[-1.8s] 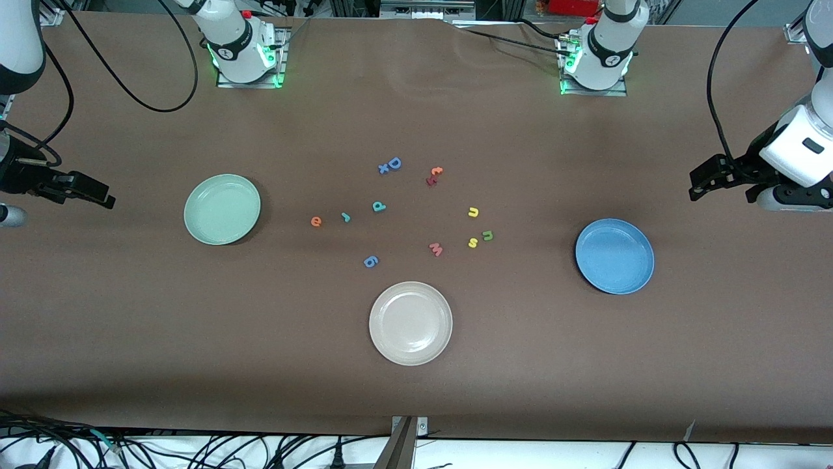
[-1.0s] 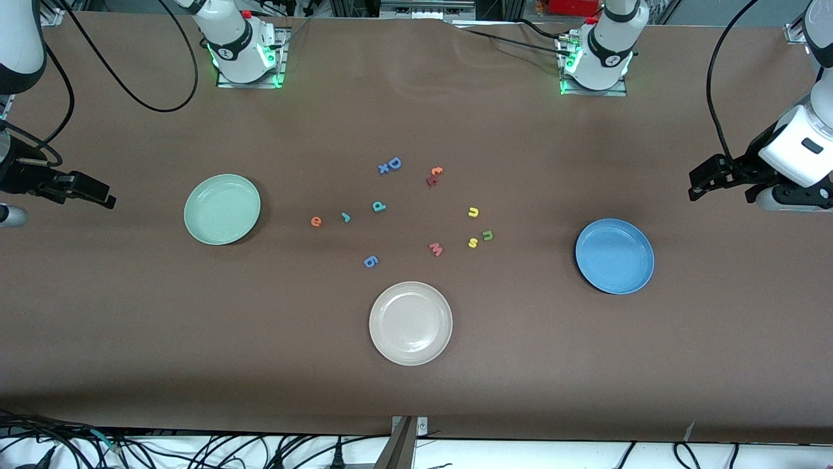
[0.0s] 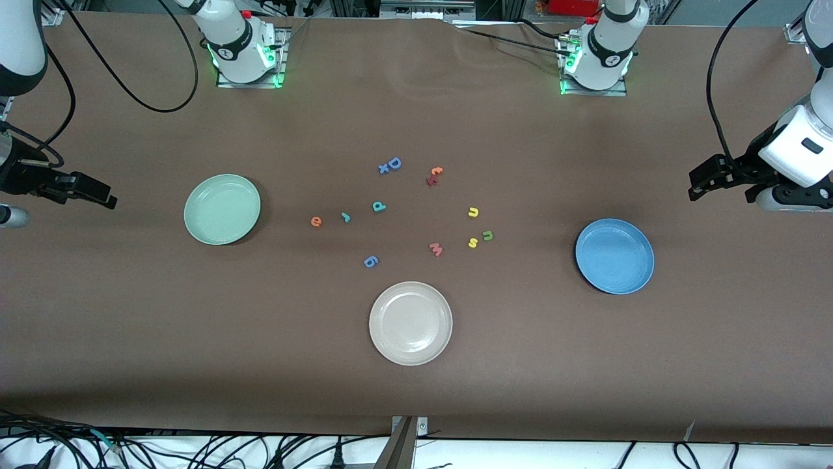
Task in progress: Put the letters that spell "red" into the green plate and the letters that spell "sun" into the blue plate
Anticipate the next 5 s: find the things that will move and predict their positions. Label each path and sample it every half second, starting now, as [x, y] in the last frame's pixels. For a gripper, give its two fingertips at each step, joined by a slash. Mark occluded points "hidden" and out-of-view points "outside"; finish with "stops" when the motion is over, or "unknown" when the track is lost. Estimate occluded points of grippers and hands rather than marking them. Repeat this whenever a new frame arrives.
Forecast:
robot's right gripper: [70, 200]/[114, 205] [70, 200]/[114, 204] [75, 199]/[119, 203] [78, 200]/[121, 204] [78, 200]/[121, 204] [78, 200]/[121, 204] [78, 200]/[122, 204] [80, 199]/[123, 204] [80, 199]/[123, 204] [81, 199]/[124, 203] [87, 197]/[129, 203]

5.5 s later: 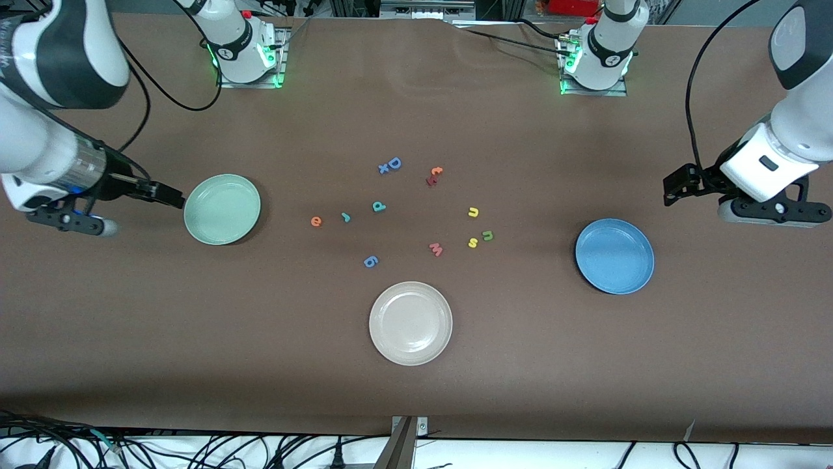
orange letter e: [316, 221] [316, 221] [316, 221] hidden hidden hidden hidden hidden hidden hidden [246, 197]
robot's left gripper: [665, 201]/[715, 205] [604, 219]/[648, 226] [555, 236]/[595, 246] [504, 243]/[541, 249] [484, 250]/[520, 254] [475, 245]/[509, 248] [475, 241]/[507, 244] [477, 234]/[510, 238] stops
robot's right gripper: [143, 195]/[183, 204] [225, 213]/[263, 225] [284, 220]/[319, 230] [293, 219]/[325, 228] [299, 220]/[328, 229] [306, 223]/[328, 230] [309, 224]/[324, 229] [312, 224]/[320, 227] [263, 210]/[273, 212] [221, 205]/[231, 207] [232, 210]/[238, 211]

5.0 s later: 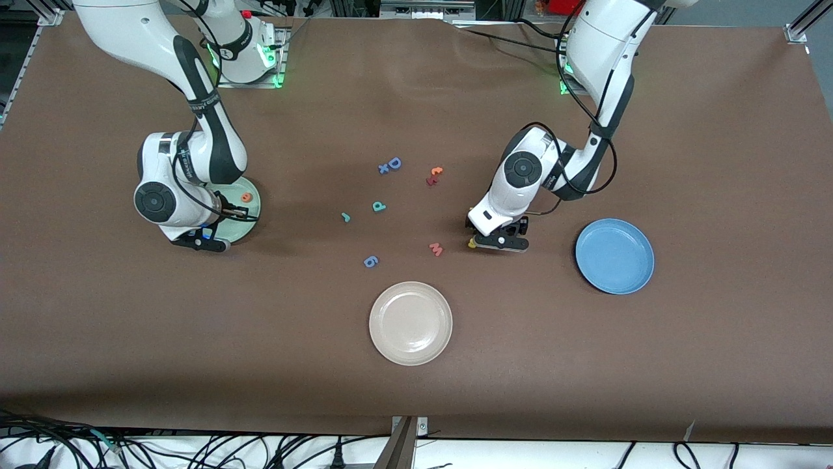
robot's left gripper: [475, 230]/[507, 234] [475, 232]/[505, 235] [478, 235]/[498, 237] [479, 236]/[494, 237] [480, 236]/[490, 237] [480, 236]/[490, 237] [487, 240]/[498, 241] [527, 250]/[538, 252] [571, 253]/[581, 256] [597, 256]/[608, 260] [594, 254]/[608, 260]
robot's right gripper: [232, 210]/[238, 211] [237, 206]/[261, 212] [299, 206]/[321, 216] [333, 216]/[353, 227] [336, 215]/[355, 226] [338, 216]/[353, 225] [338, 216]/[353, 225] [339, 216]/[353, 225] stops

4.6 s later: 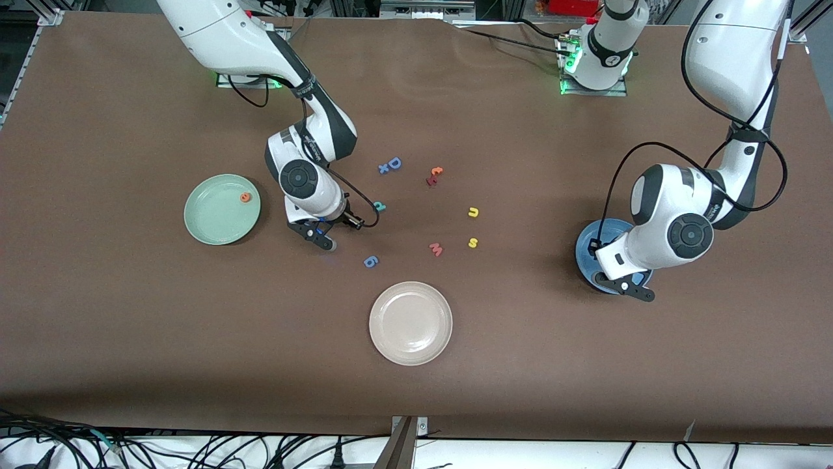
robot's left gripper: [596, 256]/[607, 260] [592, 253]/[611, 261] [588, 251]/[622, 263] [547, 249]/[581, 262] [504, 243]/[538, 253] [478, 231]/[512, 238] [465, 223]/[498, 231] [459, 210]/[491, 218] stops
robot's right gripper: [343, 215]/[355, 223] [345, 217]/[353, 222] [328, 211]/[337, 216] [250, 201]/[259, 205] [212, 203]/[222, 205] [223, 204]/[232, 207] [213, 198]/[240, 207] [262, 190]/[292, 204] [330, 201]/[357, 220] [359, 206]/[382, 226] [373, 200]/[396, 220]

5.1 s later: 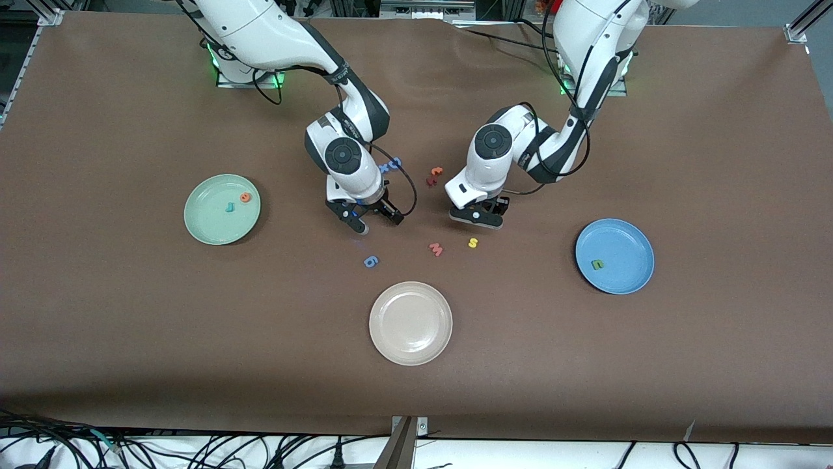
robot's left gripper: [463, 209]/[488, 214] [465, 209]/[486, 214] [464, 208]/[482, 212] [464, 208]/[481, 212] [465, 209]/[476, 212] [466, 210]/[475, 211] [471, 214]/[480, 216] [487, 222]/[497, 224] [521, 233]/[531, 236] [580, 242]/[591, 246] [609, 243]/[620, 247]
robot's right gripper: [373, 199]/[396, 218] [379, 202]/[392, 214] [382, 205]/[390, 211] [373, 203]/[381, 209] [320, 193]/[329, 199] [238, 191]/[249, 196] [196, 199]/[207, 202] [201, 204]/[212, 207] [186, 200]/[218, 209] [142, 195]/[178, 206] [104, 197]/[144, 208]

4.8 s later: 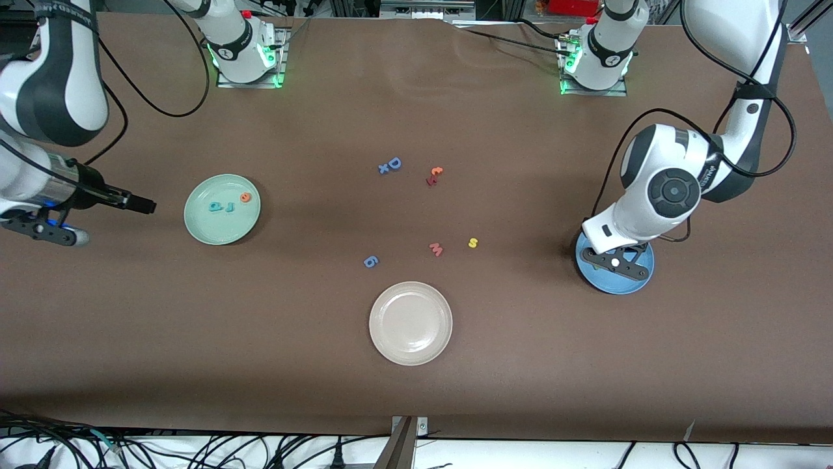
robot's left gripper: [594, 241]/[606, 245] [616, 251]/[626, 255] [613, 264]/[623, 268] [611, 265]/[628, 272] [597, 261]/[632, 274] [541, 253]/[577, 261] [504, 248]/[539, 253] [479, 248]/[513, 253] [459, 241]/[492, 245] [458, 242]/[491, 246] [458, 240]/[484, 244]

